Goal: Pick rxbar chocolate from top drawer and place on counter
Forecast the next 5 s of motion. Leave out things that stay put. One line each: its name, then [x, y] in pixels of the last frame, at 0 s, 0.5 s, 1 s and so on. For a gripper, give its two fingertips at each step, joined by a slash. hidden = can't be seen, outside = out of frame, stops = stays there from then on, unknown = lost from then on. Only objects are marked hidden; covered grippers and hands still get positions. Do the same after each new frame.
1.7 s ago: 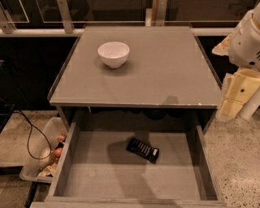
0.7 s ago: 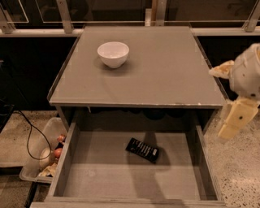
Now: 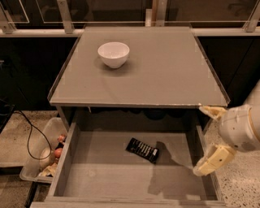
robot gripper with yellow fingers: [199, 108]/[195, 173] [200, 109]/[194, 173] [198, 117]/[188, 177] [191, 127]/[179, 179] [179, 129]/[167, 177] [169, 131]/[156, 178] [158, 134]/[146, 180] [156, 135]/[144, 178] [154, 132]/[141, 176] [152, 135]/[139, 173] [146, 143]/[139, 169]

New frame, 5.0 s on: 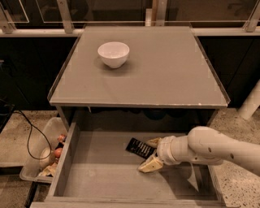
black rxbar chocolate bar: [143, 150] [140, 152] [139, 153] [139, 153] [146, 156] [155, 158] [156, 142] [155, 114] [155, 98] [155, 93] [156, 89]
robot gripper with yellow fingers: [146, 143]/[139, 169] [144, 146]/[138, 163] [143, 147]/[138, 161] [143, 147]/[138, 161] [150, 150]/[146, 165] [158, 152]/[156, 169] [160, 135]/[158, 154] [159, 106]/[157, 125] [160, 91]/[157, 108] [160, 87]/[157, 104] [161, 83]/[157, 100]

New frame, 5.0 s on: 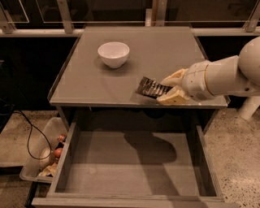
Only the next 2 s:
black rxbar chocolate bar: [156, 89] [161, 74] [163, 69] [162, 68] [161, 67]
robot gripper with yellow fingers: [161, 83]/[157, 100] [167, 70]/[163, 84] [169, 65]/[164, 78] [168, 63]/[163, 76] [167, 62]/[162, 74]

